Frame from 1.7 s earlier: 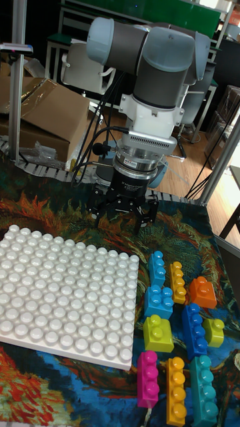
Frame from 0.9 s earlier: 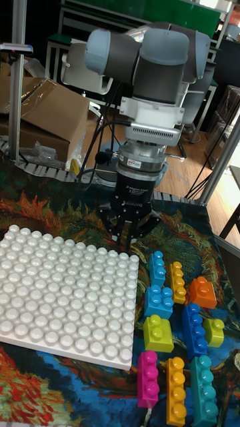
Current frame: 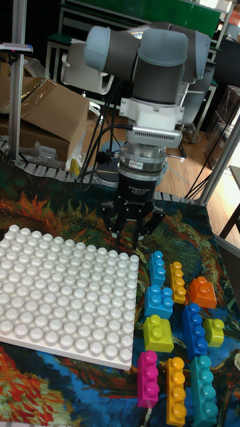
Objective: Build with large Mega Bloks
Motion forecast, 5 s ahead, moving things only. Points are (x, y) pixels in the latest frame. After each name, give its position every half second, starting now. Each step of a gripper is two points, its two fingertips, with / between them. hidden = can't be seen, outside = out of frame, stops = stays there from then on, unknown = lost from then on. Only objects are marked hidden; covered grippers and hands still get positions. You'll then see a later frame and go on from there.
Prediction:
black two-finger gripper: (117, 247)/(134, 250) (126, 249)/(144, 251) (134, 253)/(154, 256) (141, 259)/(165, 262) (147, 270)/(171, 272) (157, 282)/(181, 285) (172, 294)/(197, 297) (181, 304)/(208, 307) (187, 312)/(213, 314) stops

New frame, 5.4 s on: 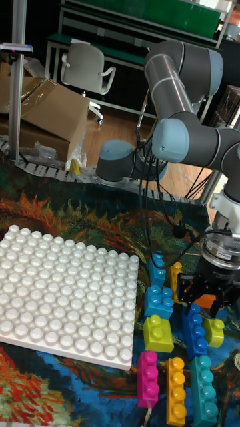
dark blue four-stud block: (195, 331) (195, 331) (195, 331) (195, 331) (195, 331) (195, 331) (195, 331) (197, 329) (197, 323) (192, 315) (187, 307)
black two-finger gripper: (187, 313)/(213, 316) (187, 311)/(213, 315) (186, 313)/(213, 316) (187, 318)/(213, 321) (187, 322)/(213, 326) (188, 326)/(211, 329) (190, 329)/(207, 331) (194, 328)/(207, 330) (195, 322)/(208, 323) (189, 313)/(202, 315) (183, 305)/(197, 306)

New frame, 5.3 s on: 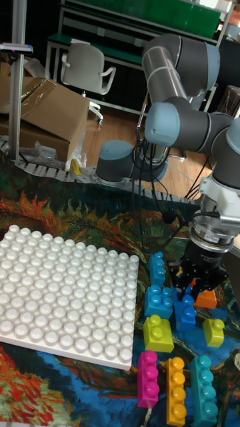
dark blue four-stud block: (184, 302) (163, 296) (143, 290) (122, 289) (107, 290) (100, 292) (95, 291) (91, 289) (79, 283) (66, 277) (56, 273)
black two-finger gripper: (180, 300)/(194, 301) (159, 293)/(173, 295) (138, 287)/(153, 288) (117, 285)/(132, 287) (102, 287)/(116, 289) (95, 289)/(109, 291) (90, 288)/(104, 290) (87, 286)/(101, 288) (74, 280)/(88, 282) (61, 274)/(75, 276) (52, 270)/(66, 272)

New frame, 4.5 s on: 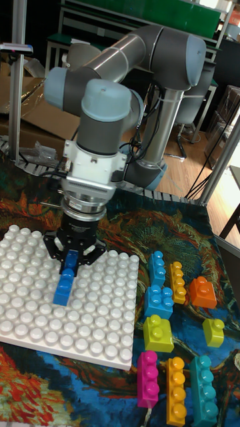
dark blue four-stud block: (66, 277) (56, 273) (49, 269) (47, 269) (44, 268) (42, 270) (41, 274) (38, 278) (37, 280) (37, 281) (37, 282)
black two-finger gripper: (61, 274)/(75, 276) (52, 270)/(66, 272) (45, 266)/(59, 269) (42, 265)/(56, 268) (40, 265)/(54, 266) (37, 267)/(52, 269) (36, 271)/(51, 273) (33, 274)/(48, 276) (32, 275)/(47, 278) (32, 277)/(47, 279) (33, 278)/(47, 280)

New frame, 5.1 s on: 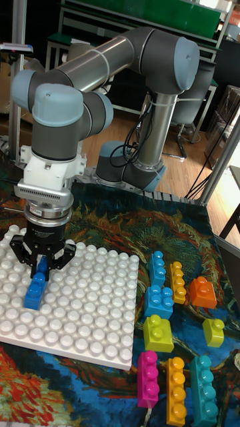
dark blue four-stud block: (37, 282) (38, 282) (38, 282) (38, 282) (37, 282) (37, 283) (36, 284) (36, 285) (36, 286) stops
black two-finger gripper: (33, 278)/(47, 280) (33, 278)/(48, 280) (33, 278)/(48, 280) (34, 277)/(48, 280) (32, 277)/(47, 280) (32, 278)/(46, 281) (32, 279)/(46, 282) (31, 281)/(46, 284) (31, 281)/(46, 284) (31, 282)/(46, 285) (32, 284)/(47, 286)

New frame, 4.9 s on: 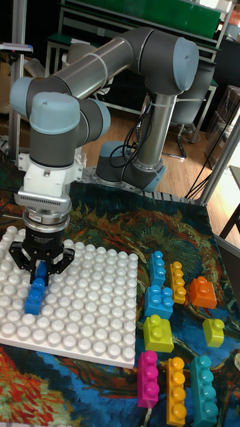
black two-finger gripper: (32, 283)/(47, 285) (32, 285)/(47, 287) (32, 285)/(46, 286) (33, 283)/(45, 284) (38, 279)/(46, 280) (43, 276)/(47, 277) (41, 276)/(44, 277) (41, 279)/(45, 279) (42, 282)/(45, 282) (38, 277)/(41, 277) (34, 272)/(37, 272)

